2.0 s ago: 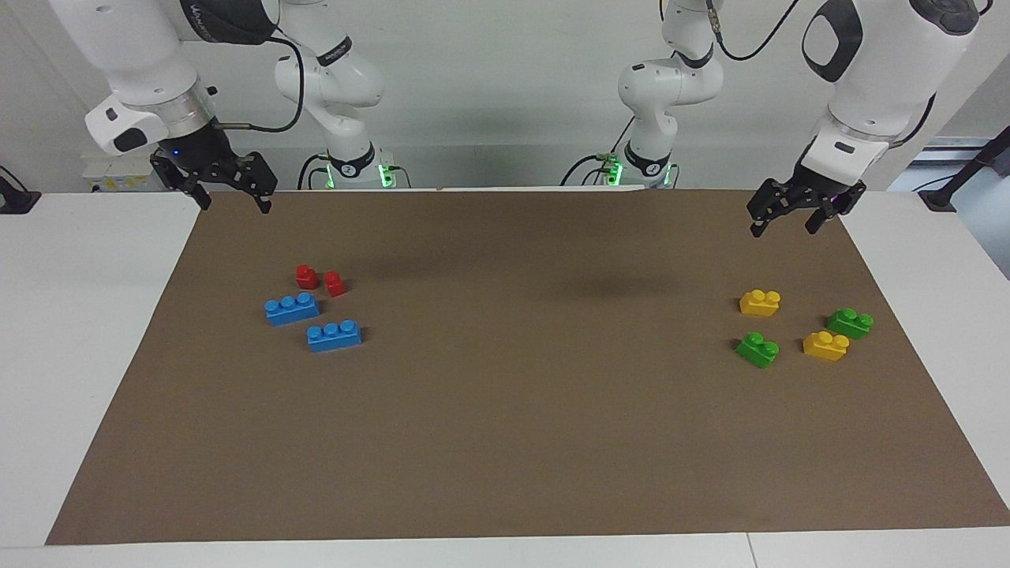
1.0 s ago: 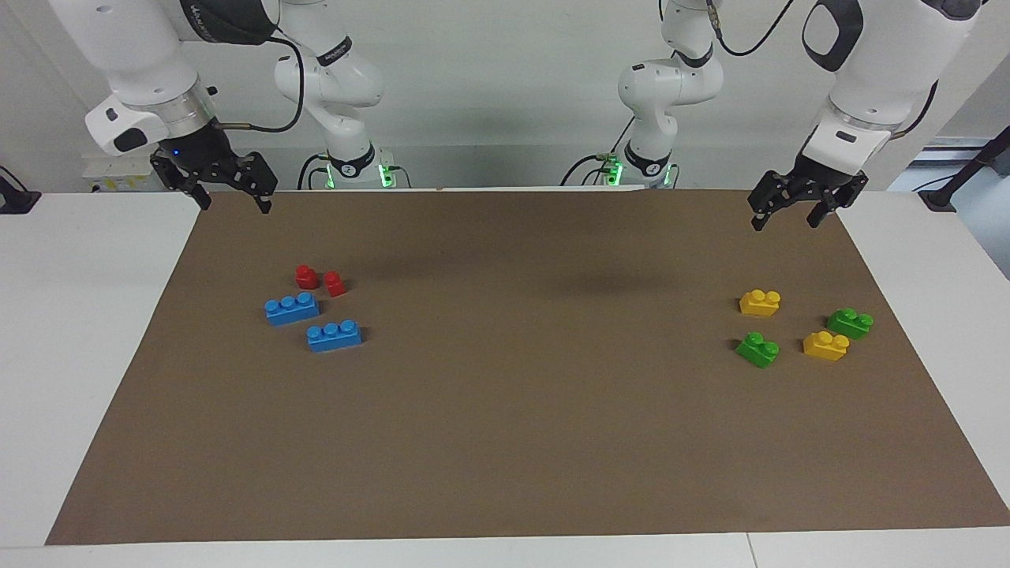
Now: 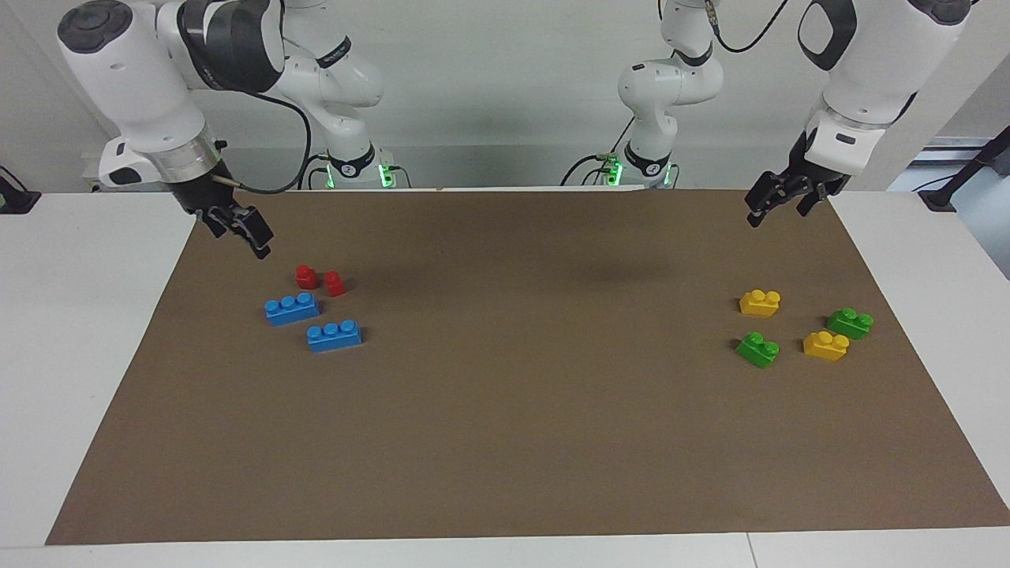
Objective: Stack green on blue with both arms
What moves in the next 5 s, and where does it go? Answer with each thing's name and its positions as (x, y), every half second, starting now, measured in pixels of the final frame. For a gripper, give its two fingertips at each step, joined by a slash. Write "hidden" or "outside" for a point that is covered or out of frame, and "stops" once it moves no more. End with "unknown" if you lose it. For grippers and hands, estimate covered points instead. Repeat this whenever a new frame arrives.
robot's left gripper: (755, 223)/(799, 211) (751, 238)/(782, 216) (769, 263)/(787, 235) (768, 309)/(779, 279) (771, 340)/(781, 309) (770, 362)/(779, 329) (762, 371)/(772, 338) (760, 374)/(769, 342) (760, 367)/(764, 354) (759, 367)/(763, 355) (768, 360)/(770, 347)
robot's right gripper: (225, 238)/(264, 259) (264, 274)/(278, 310) (274, 299)/(282, 337) (293, 307)/(295, 346) (297, 307)/(298, 346) (303, 315)/(303, 354) (314, 323)/(312, 362) (316, 325)/(315, 362) (320, 328)/(319, 360) (322, 340)/(322, 355) (331, 338)/(331, 352)

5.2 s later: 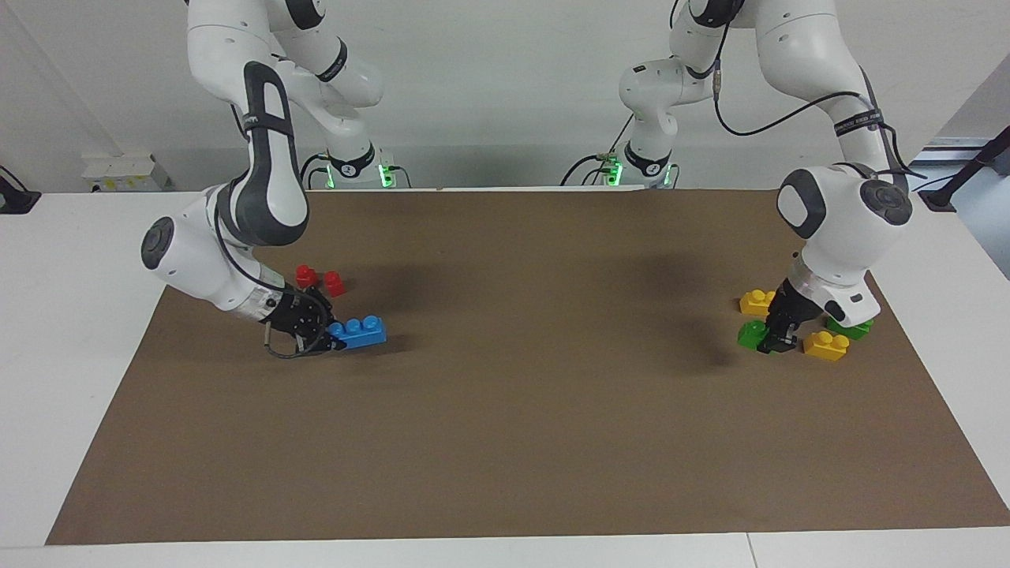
long blue brick: (358, 333) (441, 298) (526, 282) (534, 280) (542, 281) (543, 283) (542, 281) stops
green brick: (757, 334) (712, 306) (656, 275) (640, 270) (600, 261) (570, 260) (563, 260) (556, 261) (550, 265) (547, 270) (544, 270)
robot's left gripper: (760, 344)/(760, 330) (727, 313)/(725, 299) (671, 288)/(668, 274) (636, 277)/(632, 263) (597, 269)/(593, 256) (581, 270)/(576, 259) (571, 271)/(567, 260) (563, 271)/(559, 260) (559, 278)/(555, 268) stops
robot's right gripper: (354, 326)/(355, 341) (442, 291)/(445, 305) (506, 282)/(508, 295) (528, 276)/(529, 288) (522, 281)/(523, 293) (529, 283)/(530, 294) (529, 279)/(530, 290) (525, 279)/(526, 290) stops

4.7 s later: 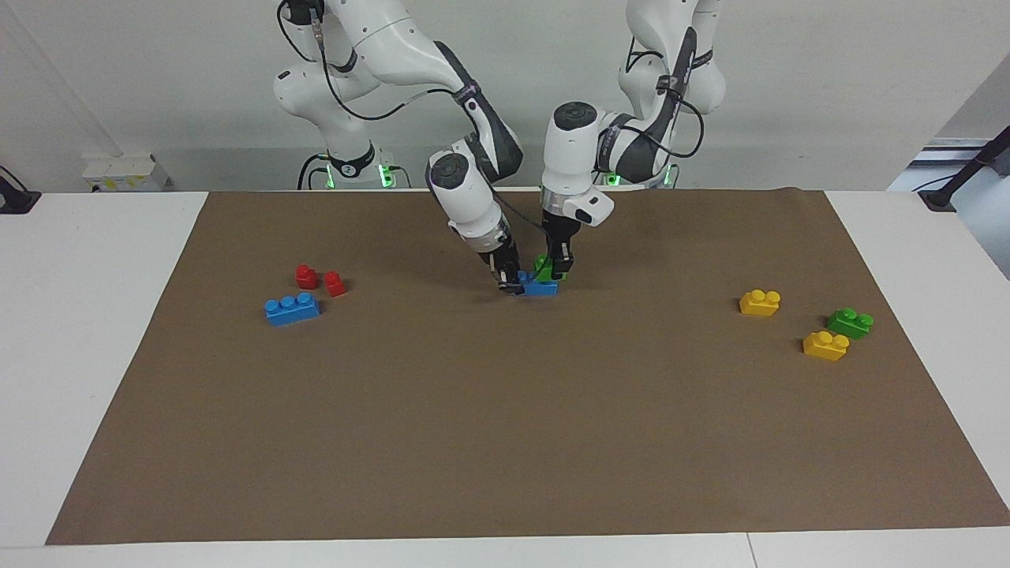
robot's left gripper: (555, 280)/(552, 269) (549, 280)/(546, 270) (547, 283)/(545, 272) (550, 290)/(546, 264) (572, 286)/(565, 257) (597, 283)/(592, 253) (620, 289)/(622, 257) (655, 293)/(667, 261) (702, 288)/(729, 261) (737, 268)/(780, 257) (743, 247)/(791, 240)
robot's right gripper: (521, 281)/(522, 293) (521, 281)/(521, 293) (520, 281)/(521, 293) (518, 282)/(519, 294) (510, 283)/(510, 302) (500, 282)/(500, 309) (447, 282)/(454, 315) (366, 277)/(391, 301) (291, 266)/(331, 277) (254, 239)/(303, 241) (242, 224)/(295, 223)

